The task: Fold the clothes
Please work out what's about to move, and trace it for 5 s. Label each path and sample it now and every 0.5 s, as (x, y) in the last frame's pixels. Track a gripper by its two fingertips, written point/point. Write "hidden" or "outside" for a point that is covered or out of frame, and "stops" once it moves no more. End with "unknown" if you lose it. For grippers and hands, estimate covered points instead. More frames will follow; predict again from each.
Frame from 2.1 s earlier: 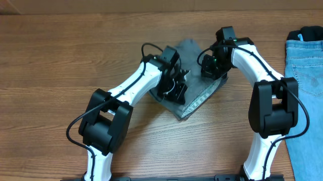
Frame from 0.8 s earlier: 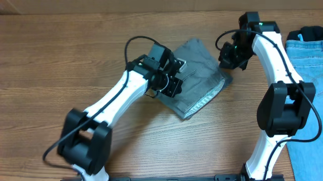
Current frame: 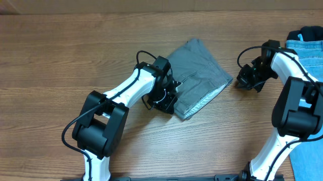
folded gray shorts: (188, 79) (188, 79) (188, 79) (190, 79) (193, 79) (153, 65) (94, 46) (69, 57) (73, 55) (91, 46) (67, 55)
robot's left gripper: (172, 112)/(172, 112) (162, 56)/(182, 70) (135, 40)/(154, 47) (152, 60)/(165, 66) (162, 72)/(167, 74) (144, 57)/(145, 57) (71, 65)/(71, 64) (51, 79)/(51, 78) (59, 78)/(59, 78) (85, 70)/(85, 69) (73, 71)/(73, 71)
robot's right gripper: (236, 86)/(236, 86) (240, 67)/(245, 72) (228, 64)/(245, 78) (224, 65)/(241, 79) (224, 66)/(241, 79) (224, 67)/(241, 80) (224, 66)/(242, 79) (225, 64)/(243, 77) (225, 66)/(243, 79) stops

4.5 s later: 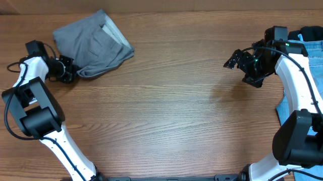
folded gray shorts: (92, 45) (69, 54) (50, 61) (45, 61) (48, 53) (51, 45) (52, 44) stops
robot's left gripper: (84, 70)/(84, 70) (76, 71)/(76, 70) (29, 95)/(28, 92) (53, 88)/(50, 68) (78, 68)/(81, 50) (72, 65)/(80, 51) (56, 49)/(70, 33) (58, 52)/(69, 42) (42, 76)/(42, 76) (46, 94)/(46, 94) (48, 99)/(49, 99)

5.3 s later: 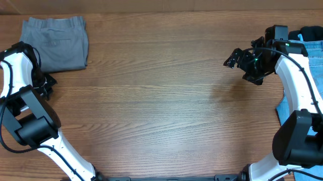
folded gray shorts: (53, 44) (53, 44) (53, 44) (53, 44) (53, 44) (53, 44) (53, 43) (54, 41) (54, 39) (55, 37) (56, 35)
robot's left gripper: (49, 100)/(49, 100) (48, 94)/(48, 94) (48, 86)/(48, 86) (50, 83)/(50, 82) (50, 82)/(50, 82) (50, 79)/(50, 79) (48, 72)/(48, 72) (48, 68)/(48, 68) (49, 65)/(49, 65) (50, 62)/(50, 62) (58, 58)/(58, 57)

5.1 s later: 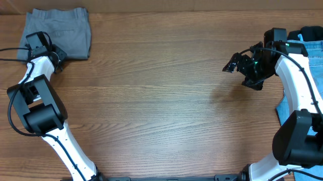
robot's left gripper: (56, 59)/(60, 56) (45, 75)/(62, 61) (40, 77)/(59, 63) (25, 45)/(50, 27) (45, 80)/(74, 69) (62, 97)/(90, 91) (66, 101)/(92, 94) stops
robot's right gripper: (224, 70)/(242, 83) (224, 70)/(242, 83) (223, 65)/(240, 78) (234, 58)/(253, 70) (248, 90)/(272, 97) (250, 86)/(277, 92) (256, 73)/(283, 82) (255, 74)/(282, 86) (252, 78)/(277, 88) (236, 95)/(258, 97) (234, 99)/(258, 98)

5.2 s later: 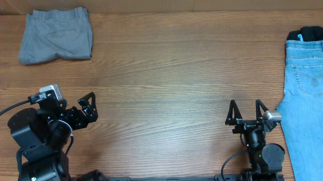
robot's left gripper: (67, 101)/(93, 94) (67, 101)/(93, 94) (67, 101)/(93, 94) (67, 102)/(93, 94) (78, 103)/(104, 98) (87, 95)/(112, 95) (85, 99)/(112, 102) (82, 100)/(110, 102) (85, 107)/(111, 106) stops

